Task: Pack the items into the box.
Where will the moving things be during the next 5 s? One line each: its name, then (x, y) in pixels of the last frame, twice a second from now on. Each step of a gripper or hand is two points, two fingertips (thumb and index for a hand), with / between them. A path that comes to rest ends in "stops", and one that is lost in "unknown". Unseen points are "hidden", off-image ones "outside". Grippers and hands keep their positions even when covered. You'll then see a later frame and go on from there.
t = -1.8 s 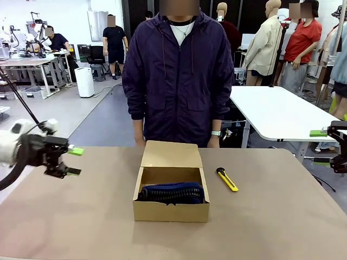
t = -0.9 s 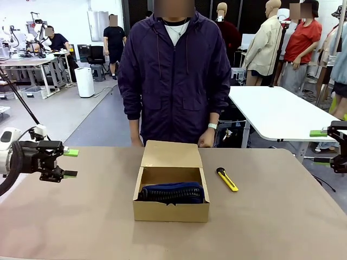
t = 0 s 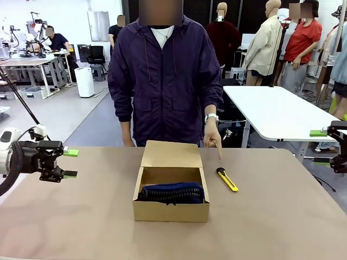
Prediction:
hand on the left: (134, 147)/(130, 154) (133, 147)/(130, 154) (135, 148)/(131, 154) (138, 148)/(135, 154) (144, 148)/(140, 154) stops
hand on the right: (206, 146)/(221, 159) (206, 146)/(221, 158) (205, 143)/(215, 153) (202, 140)/(203, 147) (207, 145)/(210, 152) (210, 148)/(213, 155) (207, 148)/(211, 154) stops
robot's right gripper: (312, 160)/(309, 134) (305, 158)/(301, 133) (250, 156)/(230, 144) (249, 156)/(229, 146) (249, 157)/(229, 147) (253, 164)/(230, 160) (242, 170)/(220, 172) (242, 171)/(220, 173) (240, 176)/(222, 182) (238, 173)/(223, 181) (237, 179)/(220, 185)

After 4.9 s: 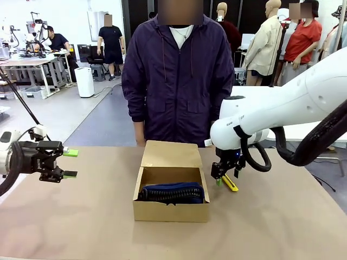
yellow utility knife: (227, 179) (227, 179) (227, 179) (227, 179) (230, 172) (241, 147) (237, 145) (192, 139) (176, 153) (174, 161) (173, 174)
robot's right gripper: (237, 178)/(220, 184) (238, 181)/(222, 187) (235, 182)/(227, 184) (232, 182)/(227, 183) (233, 177)/(227, 178) (250, 150)/(244, 151) (246, 151)/(240, 152) (199, 141)/(196, 144) (177, 156)/(176, 159) (180, 161)/(178, 165) (178, 177)/(176, 181)

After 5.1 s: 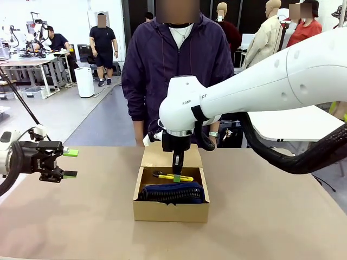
hand on the left: (145, 147)/(142, 153) (145, 147)/(141, 153) (145, 147)/(140, 153) (142, 147)/(138, 153) (140, 147)/(136, 154) (142, 147)/(138, 154) (144, 147)/(140, 153) (153, 97)/(151, 106) (143, 36)/(137, 37) (161, 145)/(152, 155) (162, 152)/(155, 162)
hand on the right: (205, 148)/(209, 154) (203, 148)/(207, 154) (201, 147)/(204, 153) (198, 147)/(202, 153) (198, 147)/(202, 154) (200, 148)/(204, 154) (201, 147)/(205, 153) (201, 96)/(203, 106) (202, 36)/(208, 37) (177, 144)/(188, 154) (173, 150)/(183, 162)
robot's right gripper: (178, 178)/(177, 182) (180, 174)/(177, 182) (186, 159)/(181, 171) (233, 134)/(222, 138) (289, 160)/(272, 145) (288, 177)/(280, 152) (286, 171)/(276, 148) stops

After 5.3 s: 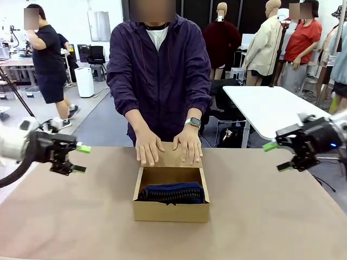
cardboard box with hinged lid: (171, 183) (171, 183) (171, 183) (171, 183) (171, 183) (171, 183) (171, 183) (171, 182) (171, 180) (171, 176) (171, 173)
hand on the left: (164, 151)/(157, 161) (161, 142)/(155, 148) (152, 142)/(147, 146) (146, 146)/(142, 152) (146, 146)/(143, 152) (146, 146)/(143, 152) (146, 147)/(143, 152) (145, 147)/(142, 153) stops
hand on the right: (173, 149)/(183, 161) (181, 142)/(187, 149) (197, 142)/(201, 147) (205, 147)/(208, 153) (206, 147)/(209, 153) (207, 147)/(211, 153) (206, 148)/(210, 154) stops
robot's left gripper: (87, 152)/(84, 170) (128, 162)/(116, 174) (128, 160)/(116, 173) (127, 147)/(119, 161) (137, 146)/(132, 160) (145, 142)/(144, 156) (148, 140)/(150, 154) (151, 145)/(153, 155) (154, 148)/(155, 154) (154, 143)/(155, 149) (154, 145)/(155, 150)
robot's right gripper: (280, 170)/(267, 149) (246, 173)/(227, 165) (249, 172)/(230, 163) (235, 166)/(218, 156) (210, 161)/(199, 148) (196, 157)/(191, 141) (195, 161)/(192, 145) (193, 160)/(190, 150) (192, 156)/(191, 151) (195, 145)/(194, 141) (195, 144)/(194, 141)

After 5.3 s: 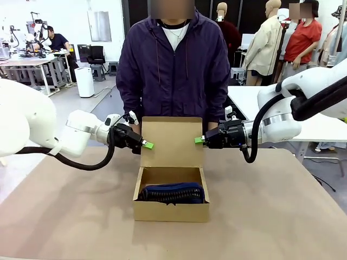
cardboard box with hinged lid: (171, 171) (172, 171) (172, 172) (172, 177) (171, 181) (171, 187) (171, 193) (171, 194) stops
robot's left gripper: (153, 147)/(155, 152) (156, 146)/(157, 150) (159, 148)/(160, 147) (157, 149)/(159, 144) (155, 157)/(158, 150) (145, 163)/(153, 150) (118, 178)/(129, 159) (128, 153)/(130, 135) (150, 173)/(159, 157) (145, 195)/(161, 180) (144, 198)/(160, 183)
robot's right gripper: (197, 145)/(196, 141) (195, 144)/(193, 141) (193, 144)/(192, 144) (191, 146)/(191, 148) (190, 152)/(190, 155) (194, 156)/(194, 161) (226, 155)/(227, 161) (216, 143)/(214, 146) (189, 159)/(187, 168) (187, 175)/(187, 189) (186, 186)/(188, 202)

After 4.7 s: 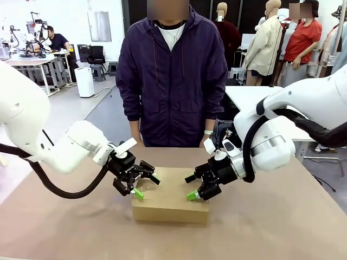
hand on the left: (144, 147)/(140, 153) (146, 147)/(142, 153) (149, 147)/(144, 153) (151, 147)/(147, 153) (153, 144)/(149, 149) (158, 142)/(154, 149) (158, 190)/(149, 204) (156, 192)/(151, 202) (154, 189)/(152, 196) (151, 168)/(148, 174) (148, 148)/(145, 152)
hand on the right: (200, 147)/(203, 153) (201, 147)/(205, 153) (205, 147)/(209, 154) (209, 148)/(212, 154) (205, 145)/(207, 151) (185, 144)/(184, 151) (178, 192)/(180, 205) (182, 193)/(184, 202) (187, 189)/(188, 196) (190, 170)/(192, 175) (194, 150)/(196, 155)
robot's left gripper: (144, 198)/(160, 183) (145, 198)/(160, 182) (148, 171)/(158, 155) (129, 152)/(139, 145) (86, 136)/(90, 147) (59, 127)/(68, 142) stops
robot's right gripper: (186, 183)/(187, 198) (186, 185)/(188, 201) (192, 167)/(192, 179) (213, 163)/(210, 159) (257, 140)/(261, 121) (279, 146)/(284, 127) stops

